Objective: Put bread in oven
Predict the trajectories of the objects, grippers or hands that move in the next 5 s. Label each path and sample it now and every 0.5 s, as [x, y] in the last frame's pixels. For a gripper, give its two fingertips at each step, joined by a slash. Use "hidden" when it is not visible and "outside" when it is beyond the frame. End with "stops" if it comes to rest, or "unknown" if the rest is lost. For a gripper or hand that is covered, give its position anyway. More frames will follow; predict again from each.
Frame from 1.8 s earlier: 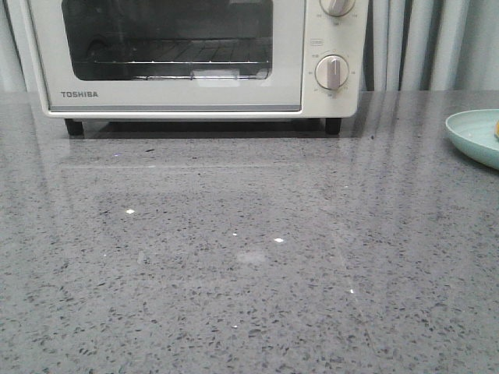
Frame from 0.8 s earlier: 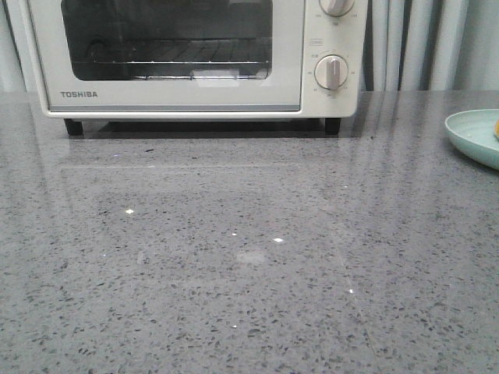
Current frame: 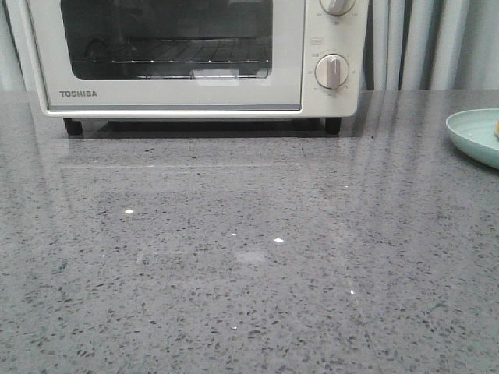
oven door with glass window: [168, 51] [168, 51] [168, 51] [168, 51] [168, 51] [168, 51] [167, 53] [162, 98] [159, 142] stops

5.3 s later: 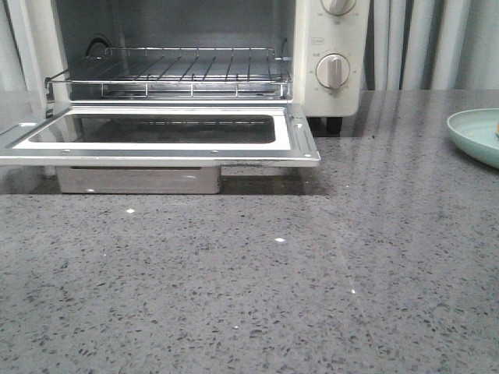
golden croissant bread: [497, 129] [497, 129] [497, 129] [495, 111] [479, 75] [404, 26] [285, 7] [229, 10] [212, 21] [195, 32] [193, 40]
black robot gripper: outside outside outside outside outside [437, 3]/[446, 2] outside outside outside [193, 21]/[168, 21] [191, 27]/[177, 22]

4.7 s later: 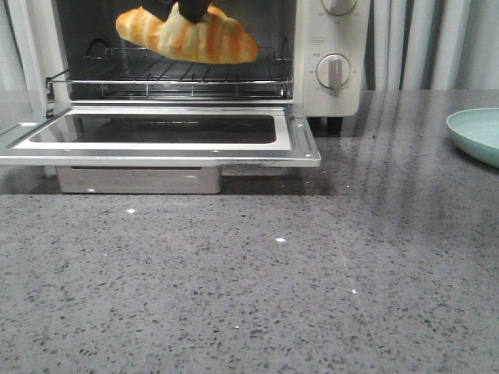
golden croissant bread: [189, 36] [195, 43] [202, 50] stops
black robot gripper: [193, 21]/[168, 21] [189, 30]/[184, 23] [186, 39]/[200, 25] [175, 27]/[190, 14] [166, 13]/[177, 2] outside outside outside outside outside outside

